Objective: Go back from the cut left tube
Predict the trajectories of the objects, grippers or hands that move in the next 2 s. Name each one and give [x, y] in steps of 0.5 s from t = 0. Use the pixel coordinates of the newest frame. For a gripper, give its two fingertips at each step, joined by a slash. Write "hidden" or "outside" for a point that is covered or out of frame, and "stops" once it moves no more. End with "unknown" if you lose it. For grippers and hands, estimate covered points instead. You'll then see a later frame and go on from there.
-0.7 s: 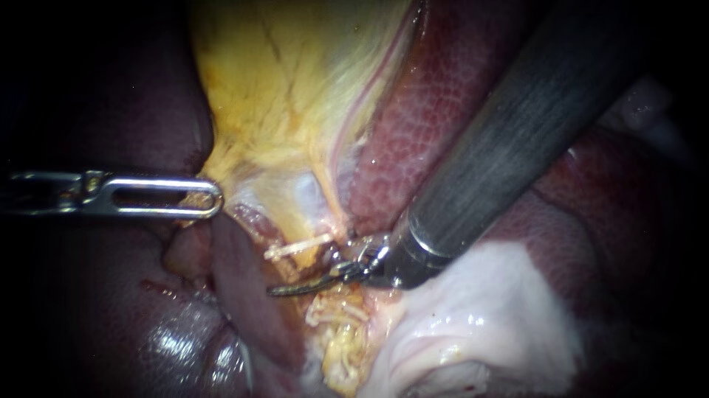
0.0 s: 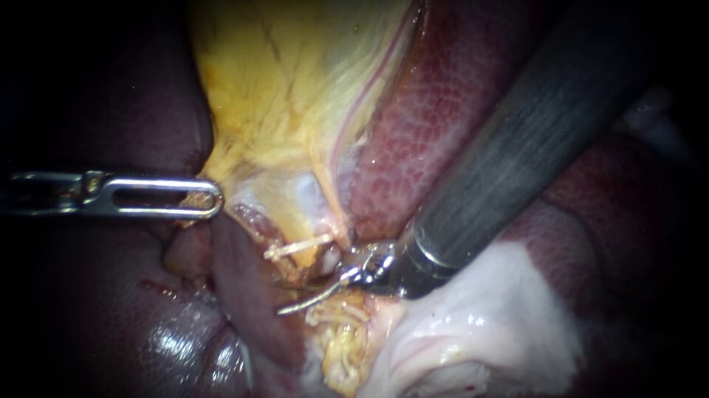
yellow gallbladder: [297, 105] [297, 105] [302, 105] [311, 106] [333, 107]
left gripper: [222, 197]/[219, 203] [222, 197]/[219, 203] [234, 202]/[232, 208] [255, 210]/[253, 217] [306, 213]/[302, 221]
right gripper: [277, 308]/[279, 313] [302, 297]/[310, 328] [378, 248]/[394, 291] [424, 185]/[442, 237] [423, 186]/[440, 238]

